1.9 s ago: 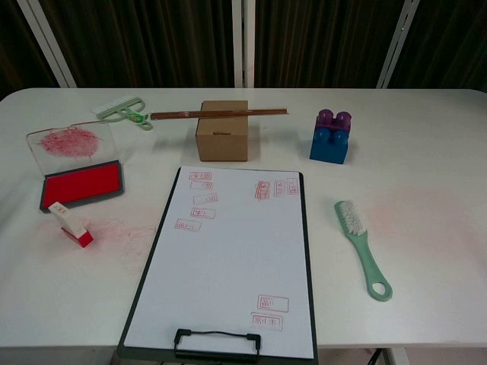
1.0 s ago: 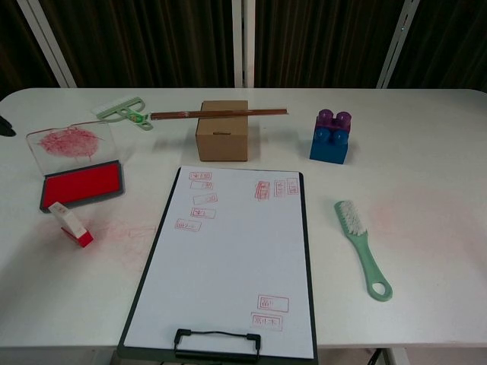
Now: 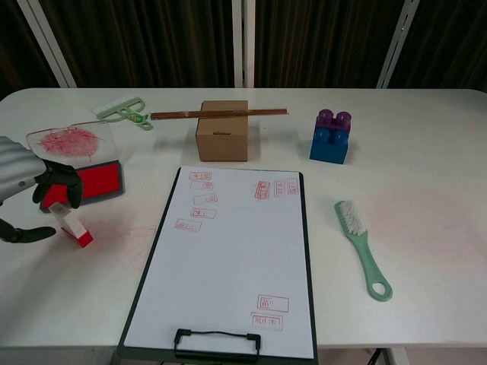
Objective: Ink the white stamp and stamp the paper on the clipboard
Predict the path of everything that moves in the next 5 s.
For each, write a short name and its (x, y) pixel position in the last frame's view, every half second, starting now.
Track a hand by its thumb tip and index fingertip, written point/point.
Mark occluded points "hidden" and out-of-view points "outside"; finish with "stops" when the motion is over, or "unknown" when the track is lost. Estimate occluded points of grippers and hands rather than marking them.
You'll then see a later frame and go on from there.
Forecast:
white stamp with red base: (72, 225) (73, 223) (73, 223) (69, 224) (64, 205) (63, 176) (70, 167) (74, 172) (73, 173) (82, 158) (152, 198)
left robot hand: (53, 231)/(75, 205) (63, 225)/(76, 209) (66, 223)/(74, 211) (68, 224)/(67, 210) (61, 203)/(60, 190) (61, 172)/(61, 160) (69, 163)/(68, 153) (75, 169)/(73, 159) (75, 173)/(73, 161) (81, 158)/(82, 144) (152, 198)/(154, 183)

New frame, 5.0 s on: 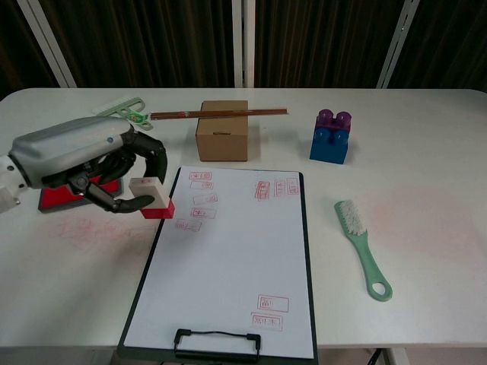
white stamp with red base: (152, 198) (182, 221) (183, 224) (179, 227) (178, 229) (172, 217) (125, 179) (79, 199) (59, 211) (57, 216) (53, 219)
left robot hand: (152, 198)/(154, 183) (183, 224)/(183, 209) (184, 225)/(185, 211) (181, 230)/(182, 215) (180, 232)/(180, 216) (174, 220)/(175, 203) (125, 178)/(126, 161) (77, 199)/(78, 183) (58, 211)/(58, 196) (55, 217)/(56, 201) (53, 220)/(53, 203)

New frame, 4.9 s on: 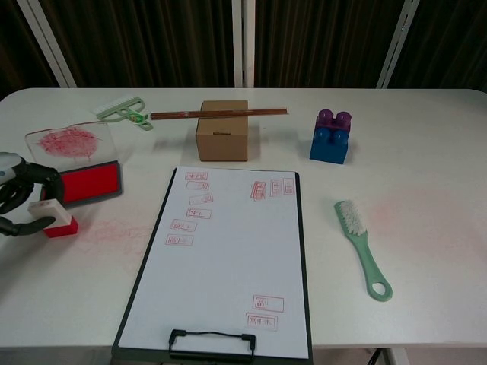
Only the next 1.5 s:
white stamp with red base: (54, 218) (51, 220) (45, 221) (42, 219)
left robot hand: (53, 220)/(54, 203) (51, 222)/(51, 205) (47, 226)/(49, 207) (26, 213)/(34, 191)

